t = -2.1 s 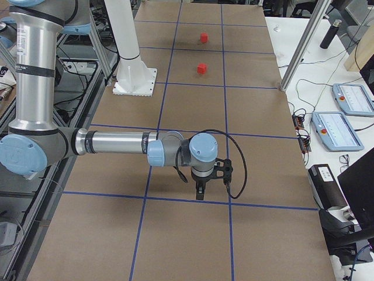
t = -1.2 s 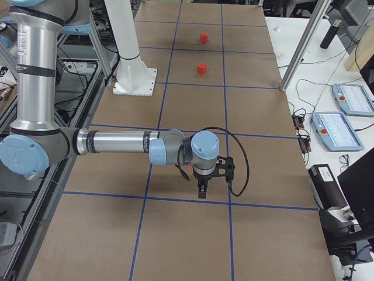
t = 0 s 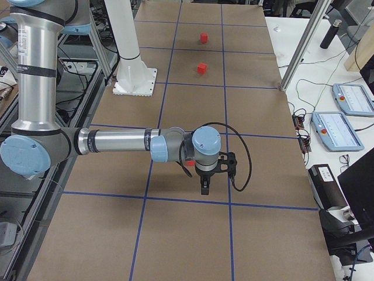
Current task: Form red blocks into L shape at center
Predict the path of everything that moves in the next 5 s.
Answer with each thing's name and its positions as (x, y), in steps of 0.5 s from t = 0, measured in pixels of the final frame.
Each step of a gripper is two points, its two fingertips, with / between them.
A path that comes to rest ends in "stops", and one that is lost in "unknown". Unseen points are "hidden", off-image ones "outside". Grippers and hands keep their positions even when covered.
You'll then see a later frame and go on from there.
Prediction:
red block: (202, 68) (202, 68) (202, 68) (202, 68) (202, 68) (202, 68) (202, 68) (202, 68) (206, 70) (212, 71) (216, 73)
robot's left gripper: outside (219, 10)/(216, 15) (209, 35)/(207, 41) (206, 51)/(203, 58) (206, 59)/(203, 65) (205, 62)/(201, 69) (202, 64)/(198, 71) (201, 67)/(198, 73) (200, 68)/(198, 72) (207, 68)/(206, 73) (216, 73)/(216, 77)
robot's right gripper: (206, 169)/(205, 190) (210, 166)/(210, 186) (214, 163)/(214, 183) (214, 165)/(215, 185) (215, 164)/(217, 184) stops

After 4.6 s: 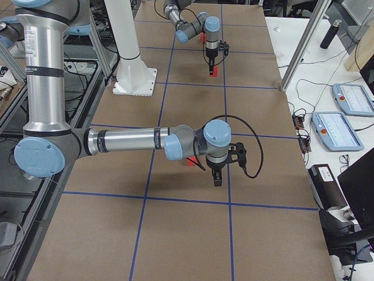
red block: (213, 71) (218, 74) (222, 77) (222, 79) (222, 80) (221, 81) (221, 82) stops
robot's left gripper: (210, 70)/(210, 75) (218, 74)/(218, 78) (220, 77)/(220, 81) (220, 78)/(220, 83) (220, 79)/(220, 84) (219, 80)/(219, 85) (218, 81)/(218, 86) stops

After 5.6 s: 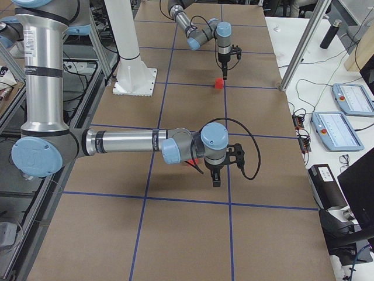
red block: (191, 159) (191, 159) (191, 159) (191, 159) (191, 158) (191, 158) (192, 155) (199, 141) (203, 105) (204, 78) (202, 75)
robot's left gripper: (223, 73)/(224, 81) (226, 62)/(227, 70) (224, 56)/(226, 64) (223, 55)/(225, 63) (223, 55)/(224, 63) (222, 56)/(223, 64) (221, 57)/(222, 64) (221, 56)/(222, 63) (222, 49)/(223, 56) (224, 48)/(226, 55) (224, 48)/(226, 55)
robot's right gripper: (214, 162)/(216, 182) (204, 157)/(210, 175) (197, 148)/(202, 163) (189, 147)/(193, 162) (188, 149)/(193, 163) (188, 150)/(192, 163) (189, 153)/(192, 161) (200, 135)/(203, 143) (212, 100)/(214, 107) (200, 74)/(200, 80) (198, 68)/(198, 73)

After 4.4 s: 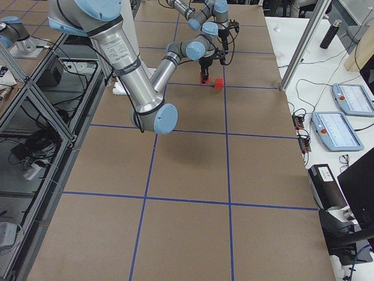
red block: (205, 78) (203, 76) (201, 73) (203, 75) (206, 77) (208, 79) (210, 80) (212, 81) stops
robot's left gripper: (224, 49)/(225, 56) (224, 48)/(226, 55) (226, 49)/(227, 56) (227, 49)/(229, 55) (229, 45)/(230, 52) (229, 31)/(229, 38) (229, 28)/(228, 35) stops
robot's right gripper: (204, 79)/(205, 85) (197, 67)/(197, 72) (199, 72)/(199, 77) (201, 74)/(201, 79) (204, 76)/(204, 82) (206, 77)/(206, 82) (209, 78)/(209, 83) (210, 79)/(210, 84) stops

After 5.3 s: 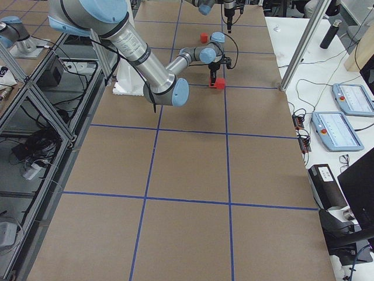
robot's left gripper: (229, 28)/(228, 35) (229, 28)/(228, 35) (229, 28)/(228, 35) (230, 28)/(229, 35) (230, 27)/(229, 33) (225, 24)/(224, 31) (214, 21)/(214, 27) (207, 30)/(209, 35) (205, 33)/(207, 39) (203, 35)/(204, 41) (203, 36)/(204, 41)
robot's right gripper: (211, 81)/(212, 86) (211, 81)/(212, 86) (211, 81)/(212, 86) (212, 81)/(213, 87) (217, 75)/(218, 83) (227, 65)/(227, 75) (233, 75)/(232, 86) (232, 83)/(231, 94) stops

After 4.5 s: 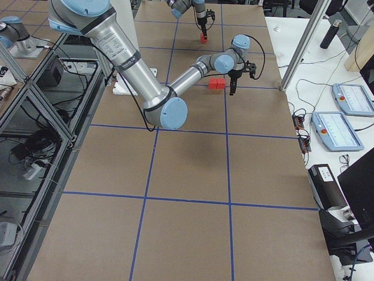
red block: (204, 38) (204, 38) (205, 37) (211, 36) (218, 36) (225, 36) (231, 35) (235, 30) (238, 25) (242, 19) (244, 15)
robot's left gripper: (203, 35)/(204, 41) (203, 36)/(204, 41) (204, 37)/(205, 40) (211, 35)/(212, 38) (215, 37)/(217, 40) (220, 37)/(223, 40) (229, 35)/(234, 38) (233, 31)/(237, 33) (236, 23)/(241, 25) (239, 16)/(243, 19) (242, 13)/(246, 15)

